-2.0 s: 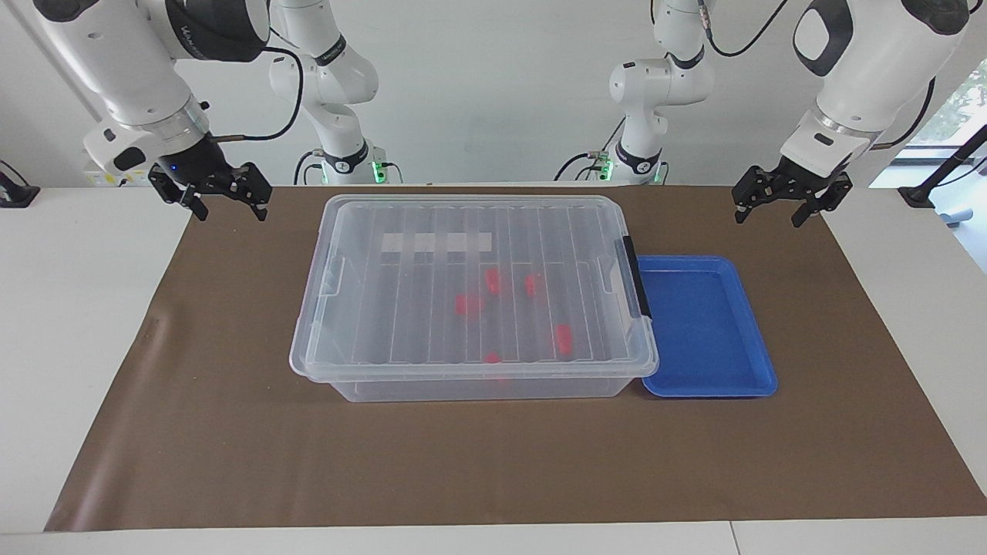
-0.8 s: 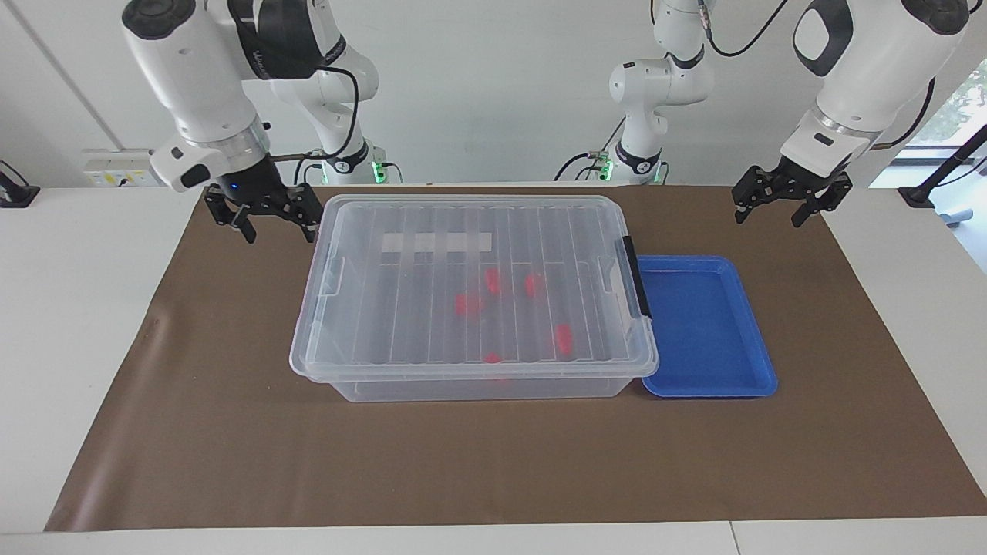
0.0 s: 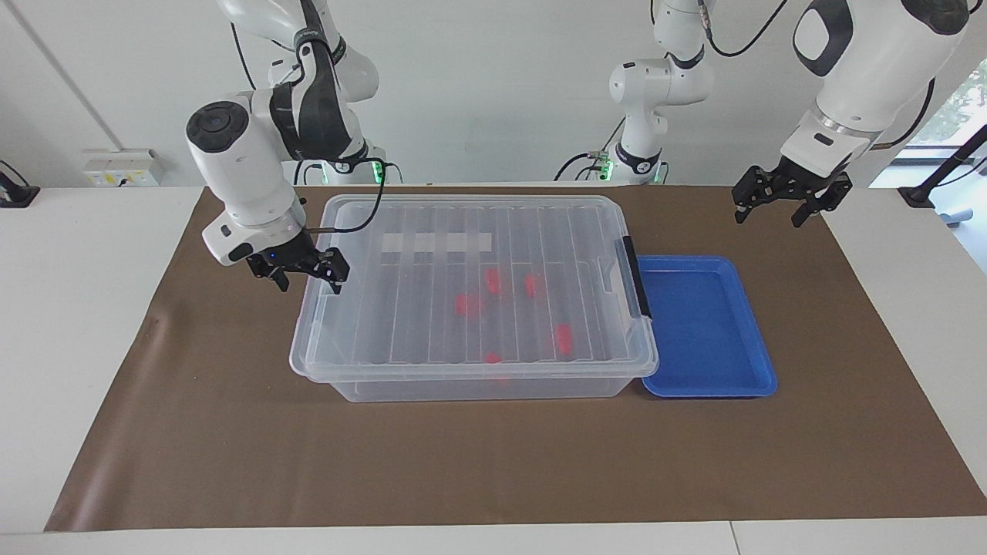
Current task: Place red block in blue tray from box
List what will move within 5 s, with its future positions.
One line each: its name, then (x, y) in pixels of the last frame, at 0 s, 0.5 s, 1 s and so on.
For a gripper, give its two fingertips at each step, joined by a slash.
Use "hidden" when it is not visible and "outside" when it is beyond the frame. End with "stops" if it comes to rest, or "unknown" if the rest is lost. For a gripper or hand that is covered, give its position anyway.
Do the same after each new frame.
clear plastic lid: (473, 282) (473, 282) (464, 281) (434, 281) (408, 279) (382, 279) (354, 278) (349, 277) stops
robot's left gripper: (744, 218)/(798, 220) (744, 218)/(798, 220) (744, 218)/(797, 220) (741, 218)/(795, 220) (741, 218)/(795, 220) (737, 219)/(791, 222) (673, 230)/(727, 235) (573, 259)/(621, 263) (546, 306)/(590, 307) (542, 330)/(584, 331) (553, 339)/(579, 339)
robot's right gripper: (288, 288)/(336, 290) (274, 290)/(323, 290) (260, 292)/(308, 291) (232, 293)/(282, 290) (207, 293)/(257, 288) (181, 291)/(232, 285) (149, 286)/(202, 280) (142, 285)/(195, 279) (136, 287)/(190, 281) (130, 286)/(185, 281) (148, 256)/(208, 247)

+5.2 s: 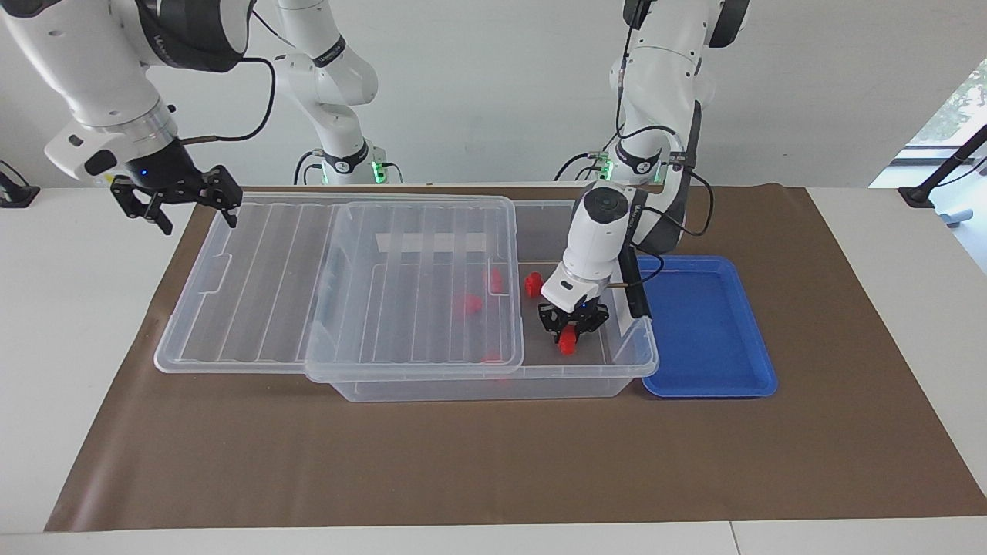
clear plastic lid: (345, 279) (345, 279) (345, 279) (345, 279) (345, 279) (362, 281) (398, 282) (432, 282) (457, 282) (471, 282) (476, 282)
red block: (568, 339) (585, 300) (667, 274) (700, 297) (708, 322) (708, 331) stops
robot's left gripper: (558, 340)/(574, 340) (576, 296)/(592, 296) (661, 274)/(678, 273) (692, 295)/(708, 295) (700, 320)/(716, 320) (700, 331)/(715, 330) (687, 321)/(730, 321) (706, 277)/(755, 277) (727, 240)/(780, 240) (743, 225)/(797, 225) (746, 226)/(799, 227)
robot's right gripper: (171, 230)/(231, 224) (190, 223)/(247, 220) (170, 240)/(203, 238) (134, 274)/(135, 274) (169, 285)/(170, 285) (201, 288)/(201, 288) (240, 293)/(240, 293) (268, 294)/(268, 294) (290, 292)/(291, 292) (304, 291)/(304, 291) (307, 290)/(308, 290)

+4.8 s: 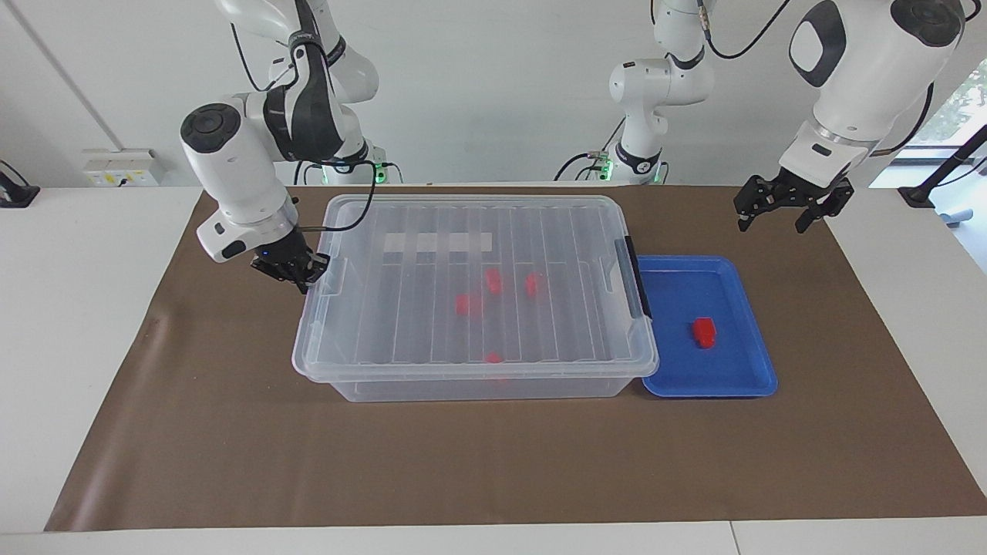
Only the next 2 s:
robot's right gripper: (307, 290)/(308, 290) (308, 290)/(310, 290) (271, 265)/(308, 268) (222, 242)/(276, 246) (222, 226)/(276, 228)

